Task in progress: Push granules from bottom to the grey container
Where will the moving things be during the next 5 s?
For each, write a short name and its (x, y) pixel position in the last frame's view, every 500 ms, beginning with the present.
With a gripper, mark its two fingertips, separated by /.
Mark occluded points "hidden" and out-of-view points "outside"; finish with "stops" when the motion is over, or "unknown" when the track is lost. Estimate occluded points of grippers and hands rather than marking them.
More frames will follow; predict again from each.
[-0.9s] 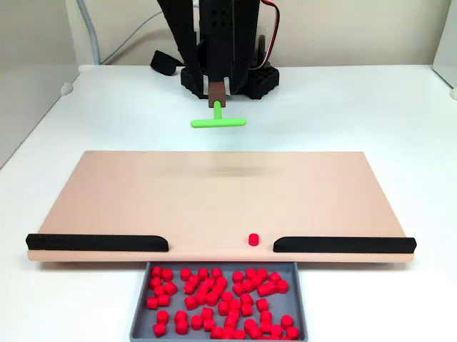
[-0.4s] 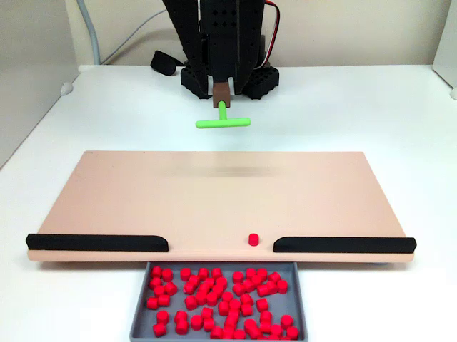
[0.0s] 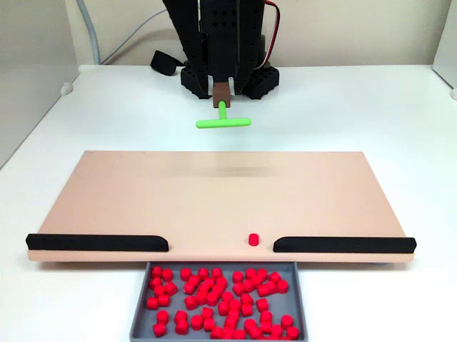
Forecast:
green T-shaped pusher with brown handle: (222, 108) (222, 108) (222, 108) (222, 108) (222, 111) (223, 126) (227, 143) (233, 162) (238, 181) (241, 193) (242, 205)
gripper: (230, 95)/(218, 95) (230, 95)/(218, 95) (230, 95)/(219, 95) (230, 95)/(219, 95) (230, 95)/(219, 95) (231, 100)/(220, 100) (241, 143)/(230, 143) (246, 158)/(236, 158) (249, 171)/(239, 171) (251, 180)/(239, 179) (250, 195)/(238, 194)

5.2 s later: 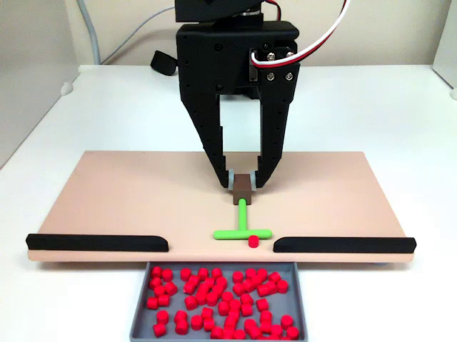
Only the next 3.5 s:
green T-shaped pusher with brown handle: (243, 210) (241, 226) (227, 221) (224, 180) (222, 136) (223, 108) (227, 108) (229, 108)
red cylindrical granule: (253, 242) (252, 272) stops
gripper: (246, 199)/(235, 199) (244, 215)/(233, 214) (239, 206)/(227, 205) (236, 128)/(223, 127) (231, 100)/(218, 100) (232, 95)/(222, 95) (239, 95)/(227, 95) (239, 95)/(227, 95)

